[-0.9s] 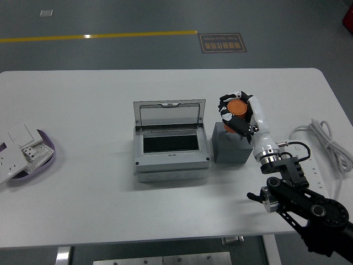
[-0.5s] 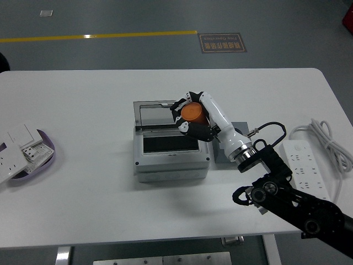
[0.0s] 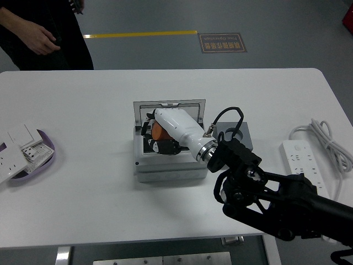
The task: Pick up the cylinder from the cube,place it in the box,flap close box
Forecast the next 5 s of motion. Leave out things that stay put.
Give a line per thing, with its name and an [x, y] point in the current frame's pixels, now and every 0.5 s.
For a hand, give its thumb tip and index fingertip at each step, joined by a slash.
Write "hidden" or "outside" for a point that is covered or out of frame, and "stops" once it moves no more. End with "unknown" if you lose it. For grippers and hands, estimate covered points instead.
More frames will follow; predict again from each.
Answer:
orange cylinder: [165, 132] [168, 137] [164, 143] stops
transparent hinged box lid: [169, 114] [169, 114] [169, 114] [169, 114] [169, 114] [170, 123] [171, 137] [171, 140] stops
white and black robot hand: [148, 142]/[142, 134] [154, 147]/[147, 133] [152, 152]/[149, 132] [142, 137]/[144, 115] [153, 104]/[157, 84] [159, 130]/[161, 110] [167, 132]/[170, 115] [213, 96]/[215, 83] [274, 77]/[275, 69] [302, 74]/[309, 65] [311, 76]/[323, 65]
human hand on the left: [56, 40]/[60, 49] [106, 63]/[104, 76] [144, 96]/[125, 119] [151, 102]/[133, 128] [151, 102]/[133, 128] [150, 105]/[134, 128] [131, 84]/[123, 102] [77, 64]/[71, 72] outside outside outside
human hand on the right: outside outside [193, 96]/[210, 117] [186, 100]/[206, 122] [187, 100]/[206, 124] [189, 103]/[209, 121] [188, 94]/[200, 106] outside outside outside outside

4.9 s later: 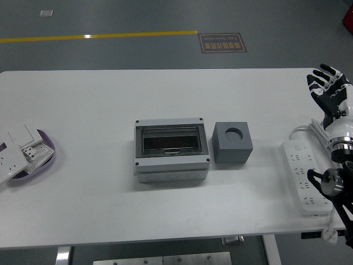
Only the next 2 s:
white and black robot hand: [308, 76]/[320, 65] [320, 74]/[331, 65] [326, 73]/[337, 65] [322, 73]/[331, 65] [318, 72]/[327, 65]

